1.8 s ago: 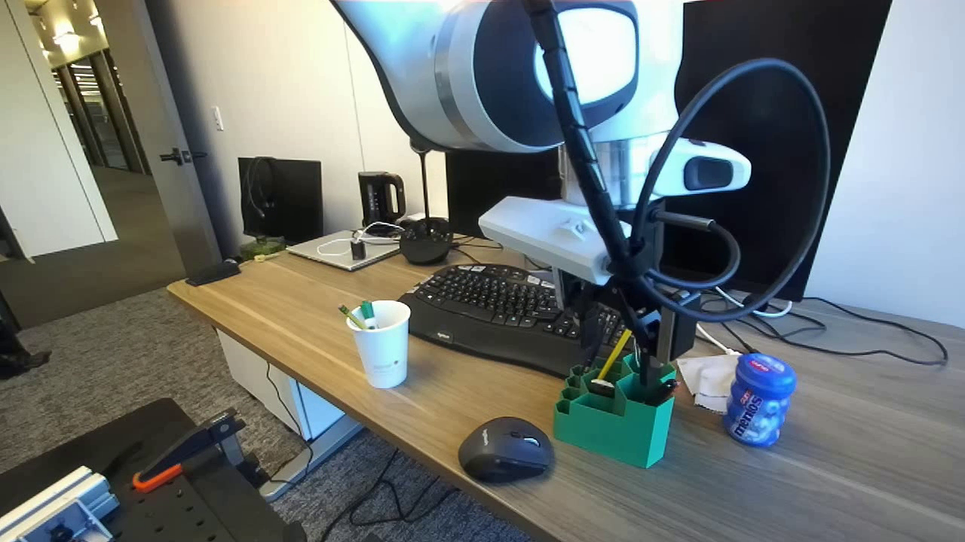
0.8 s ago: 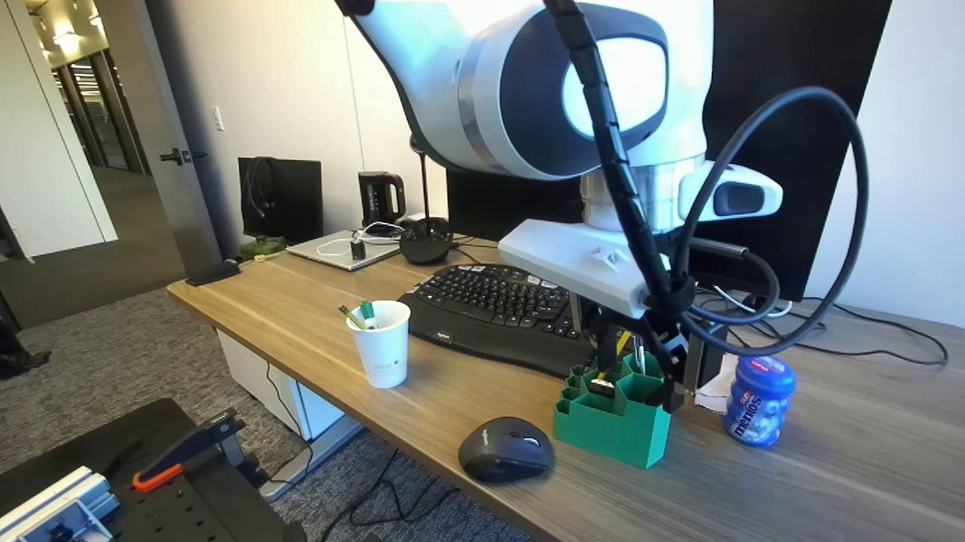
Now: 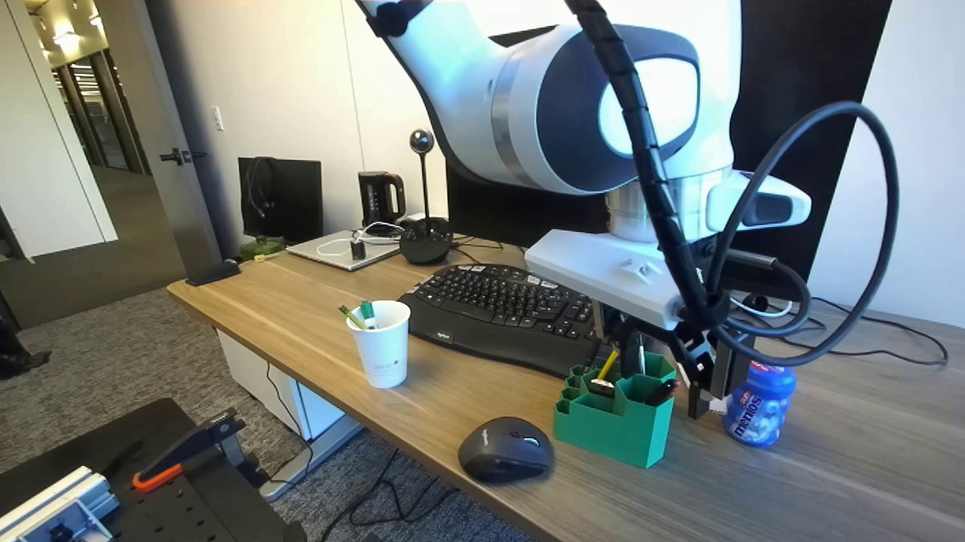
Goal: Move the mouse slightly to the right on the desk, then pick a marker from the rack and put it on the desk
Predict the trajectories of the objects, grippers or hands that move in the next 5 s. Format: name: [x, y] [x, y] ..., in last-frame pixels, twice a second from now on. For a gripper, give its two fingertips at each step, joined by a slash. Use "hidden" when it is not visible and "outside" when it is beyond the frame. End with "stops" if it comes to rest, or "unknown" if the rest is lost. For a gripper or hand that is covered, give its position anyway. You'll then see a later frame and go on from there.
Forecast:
gripper: [696, 413]/[633, 377] [673, 427]/[614, 391] [678, 422]/[618, 386] [683, 414]/[623, 380] [698, 414]/[637, 378] [705, 412]/[645, 375] [704, 410]/[644, 373] [701, 402]/[642, 367] [694, 400]/[645, 370] [708, 402]/[635, 358] [705, 401]/[633, 358]

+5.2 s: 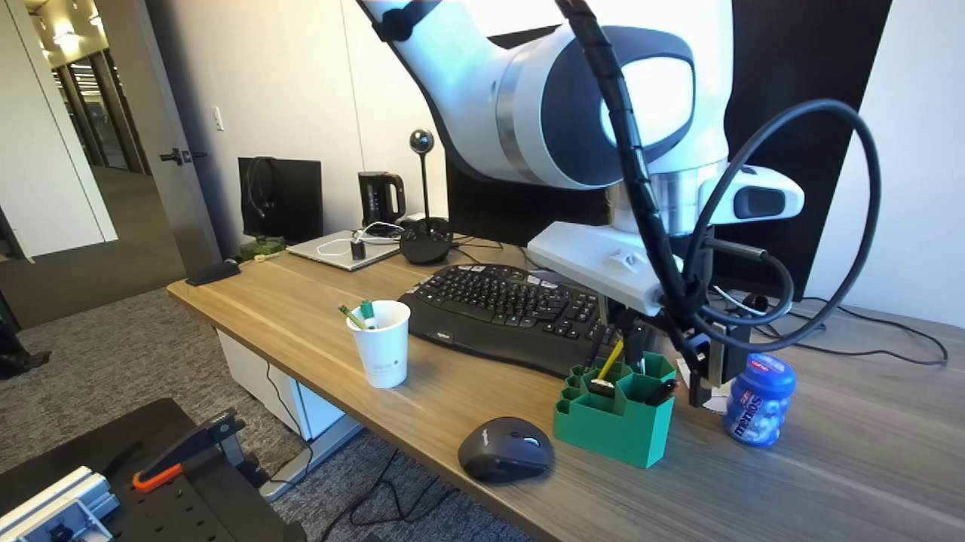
gray marker with black cap: [641, 414] [641, 414] [645, 411] [638, 398] [619, 376] [594, 358] [575, 346] [560, 336] [555, 328] [548, 310] [508, 306]
green pen rack: [615, 413] [615, 413] [617, 414] [617, 414] [611, 416] [596, 418] [584, 417] [575, 416] stops
gripper: [698, 402]/[636, 364] [671, 398]/[649, 385] [661, 382]/[651, 376] [653, 369]/[642, 363] [628, 342]/[618, 336] [604, 319]/[594, 314] [584, 305]/[575, 301] [569, 296]/[560, 292] [564, 288]/[555, 284] [556, 270]/[547, 267] [515, 263]/[507, 260]

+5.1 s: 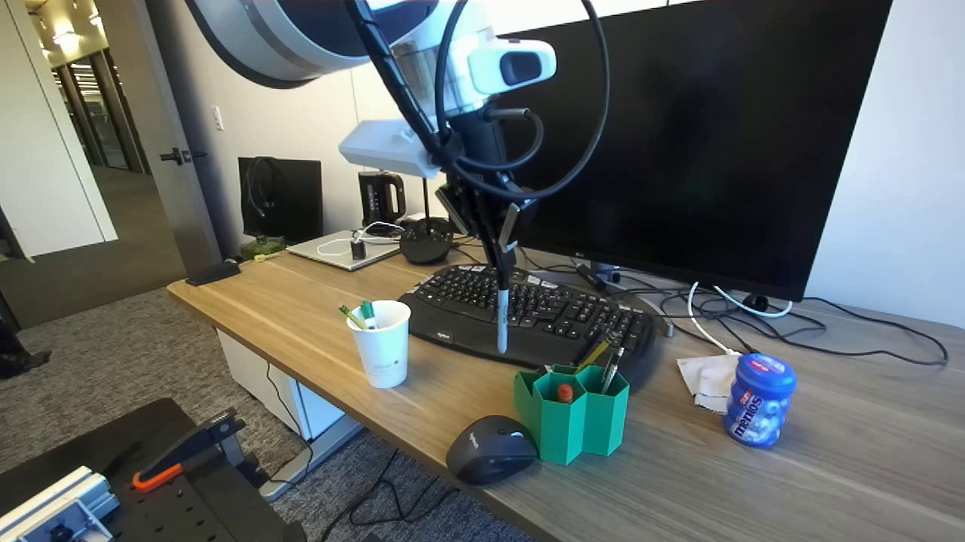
gray marker with black cap: [502, 306] [472, 327] [443, 349] [420, 369] [424, 387] [436, 392] [455, 387] [472, 383] [478, 386] [461, 395] [445, 400]
gripper: [508, 266]/[500, 263] [469, 304]/[461, 300] [438, 316]/[432, 312] [427, 335]/[421, 331] [437, 356]/[431, 351] [445, 361]/[440, 357] [465, 353]/[460, 348] [491, 347]/[486, 343] [502, 355]/[497, 350] [511, 364]/[498, 351] [518, 360]/[492, 336]

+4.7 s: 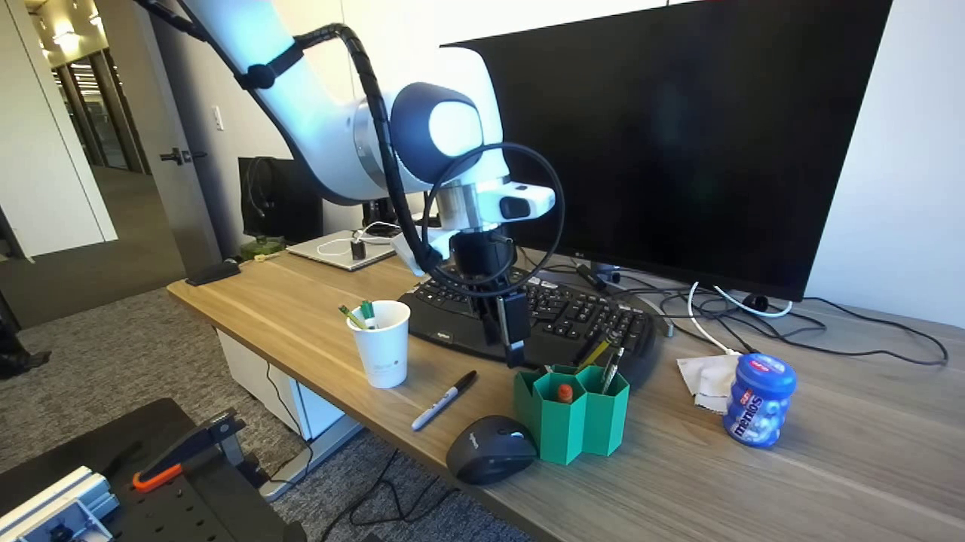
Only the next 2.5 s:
gripper: [515, 363]/[495, 344] [517, 359]/[491, 334] [493, 335]/[464, 312] [435, 299]/[399, 280] [415, 293]/[374, 275] [414, 294]/[373, 276]

